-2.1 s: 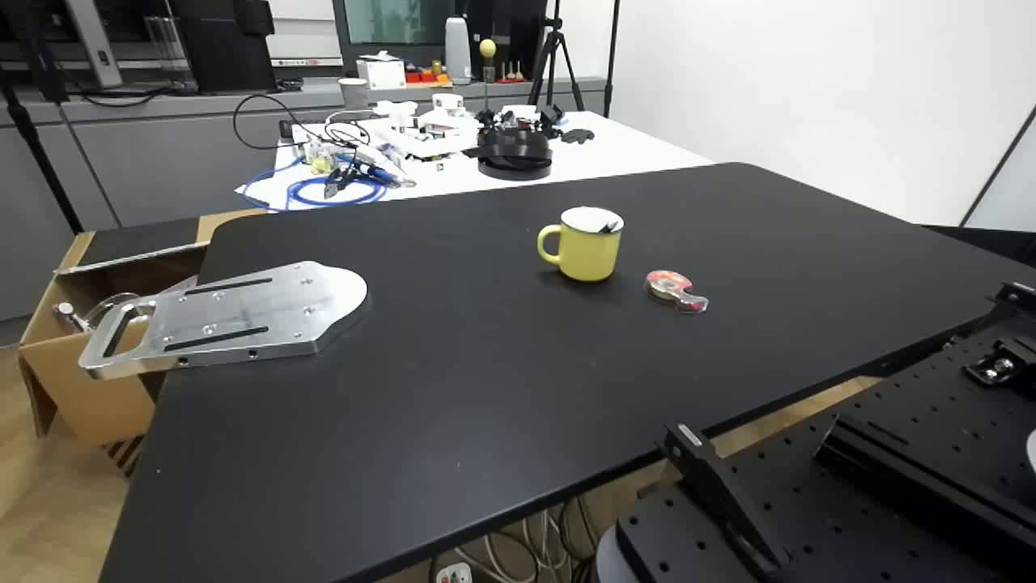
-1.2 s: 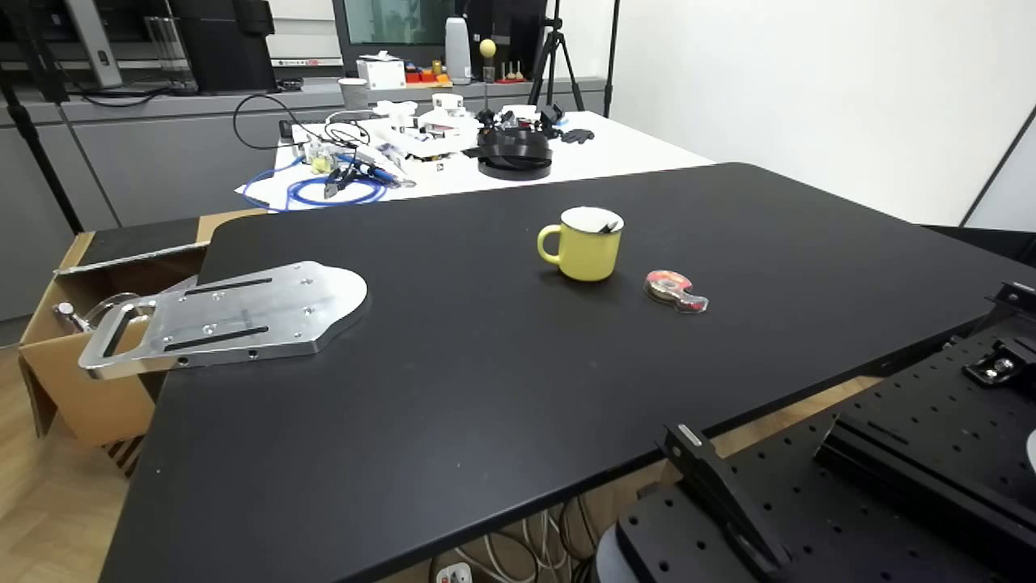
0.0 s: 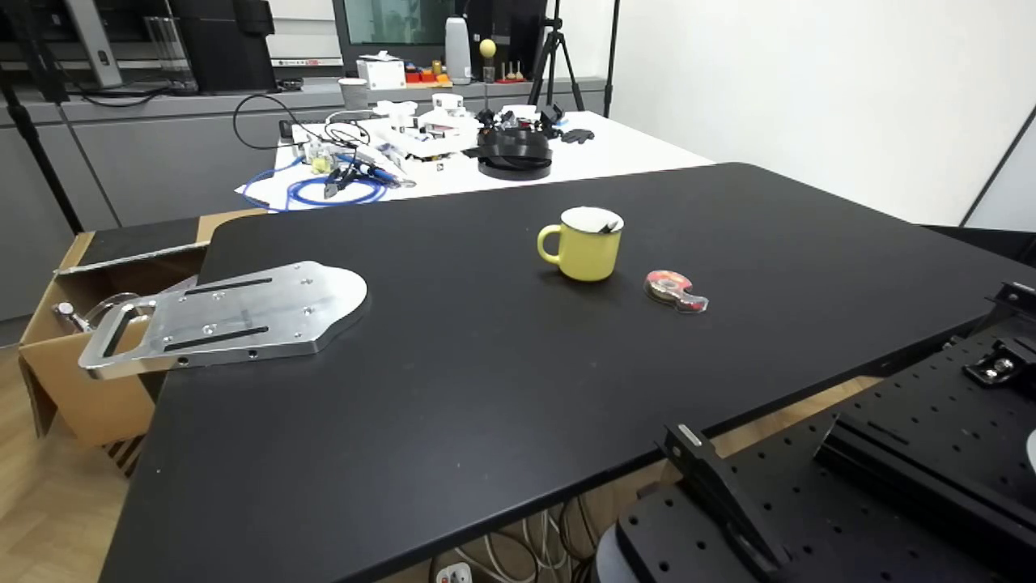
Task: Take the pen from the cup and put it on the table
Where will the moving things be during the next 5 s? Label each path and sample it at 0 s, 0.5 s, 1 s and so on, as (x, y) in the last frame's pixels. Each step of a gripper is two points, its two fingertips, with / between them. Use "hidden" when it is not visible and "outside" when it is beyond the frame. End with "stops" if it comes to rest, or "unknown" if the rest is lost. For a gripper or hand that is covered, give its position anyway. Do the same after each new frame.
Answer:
gripper: outside outside (675, 3)/outside (643, 33)/(587, 2) (633, 79)/(580, 55) (625, 118)/(573, 96) (628, 144)/(575, 125) (626, 179)/(574, 163) stops

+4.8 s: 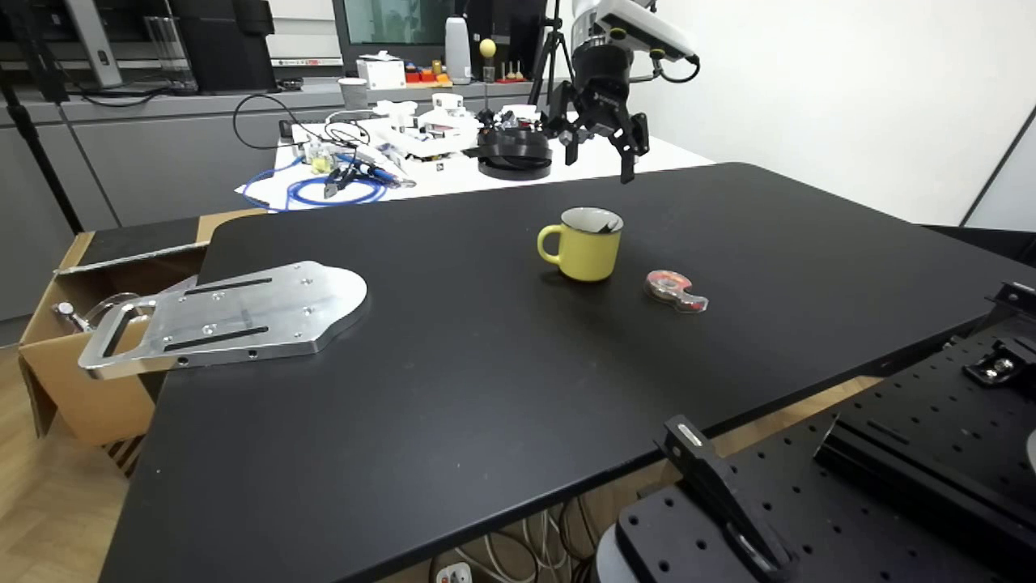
black and white pen: (592, 248) (592, 248) (592, 248) (592, 248) (592, 248) (592, 248) (592, 248) (584, 246) (580, 240) (575, 198) (571, 157)
gripper: (625, 182)/(574, 166) (627, 197)/(575, 181) (630, 211)/(579, 197) (631, 217)/(580, 203) (629, 222)/(584, 211) (617, 227)/(598, 223) (621, 232)/(595, 226) (611, 232)/(605, 231) (608, 226)/(603, 225) (610, 178)/(604, 176) (604, 134)/(599, 131)

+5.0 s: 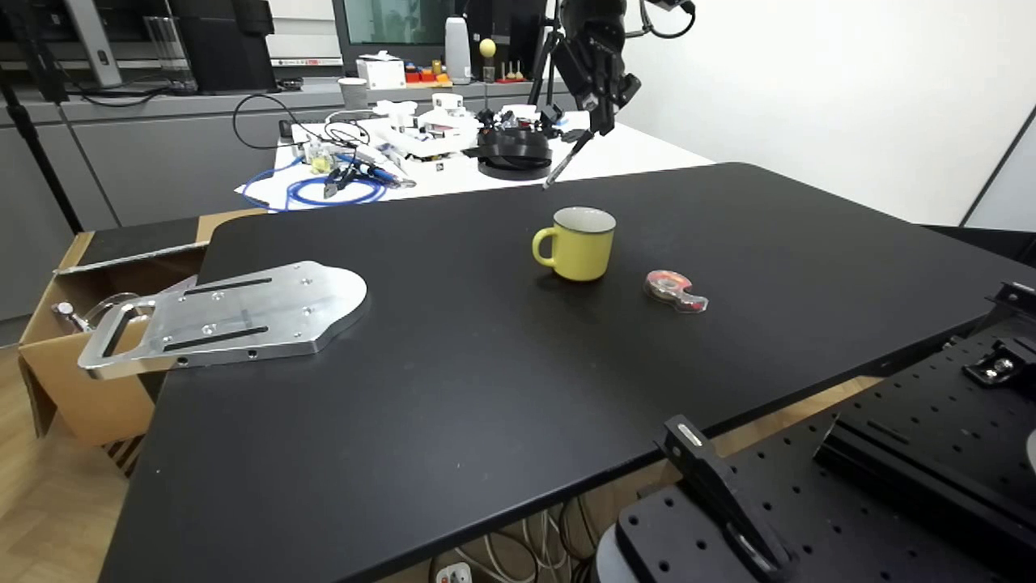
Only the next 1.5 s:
black and white pen: (571, 157) (539, 195) (506, 233) (476, 269)
gripper: (604, 134)/(599, 131) (544, 210)/(540, 209) (505, 258)/(500, 258) (509, 269)/(495, 272)

